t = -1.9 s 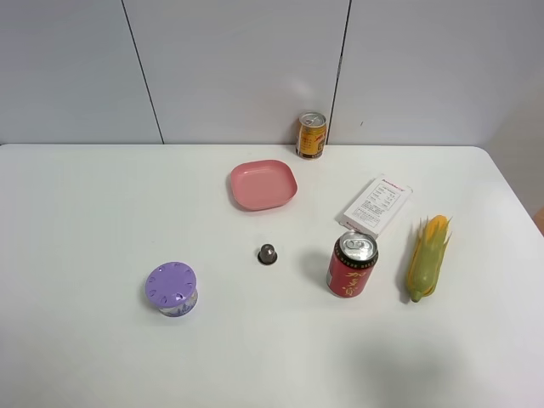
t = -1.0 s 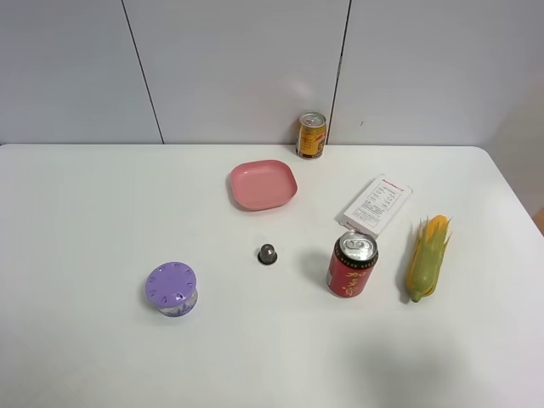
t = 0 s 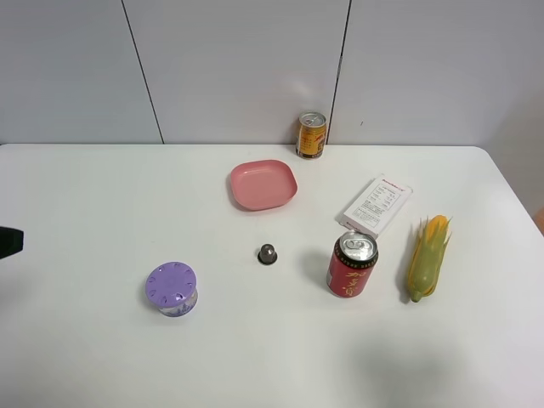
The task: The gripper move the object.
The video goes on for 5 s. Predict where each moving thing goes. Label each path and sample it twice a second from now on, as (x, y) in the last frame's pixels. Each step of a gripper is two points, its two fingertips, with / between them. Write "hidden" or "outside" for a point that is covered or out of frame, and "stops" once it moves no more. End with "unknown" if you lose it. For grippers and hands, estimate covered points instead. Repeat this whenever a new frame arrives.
purple-lidded round container: (172, 289) (172, 289) (172, 289) (172, 289) (172, 289) (172, 289) (173, 290) (175, 292) (168, 294) (188, 212) (244, 156)
black robot gripper: (23, 232)/(22, 249) (130, 199)/(124, 213) (182, 234)/(173, 247) (200, 260)/(188, 274) (198, 283)/(183, 297) (203, 292)/(186, 308) (208, 295)/(191, 314) (208, 298)/(190, 316) (203, 298)/(185, 320) (224, 218)/(207, 235) (280, 162)/(265, 178)

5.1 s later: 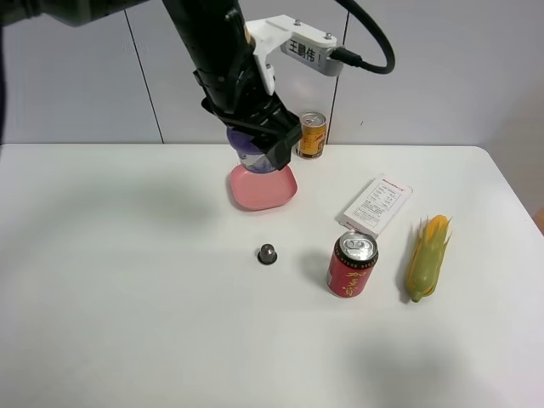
purple-lidded round container: (254, 149) (293, 172) (303, 193) (309, 207) (311, 218) stops
black robot gripper: (291, 155)/(275, 170) (323, 181)/(308, 196) (330, 202)/(311, 217) (335, 216)/(316, 230) (337, 228)/(319, 241) (336, 227)/(318, 240) (308, 159)/(293, 172) (280, 91)/(268, 104) (252, 24)/(243, 36) (118, 30)/(112, 42) (21, 36)/(17, 49)

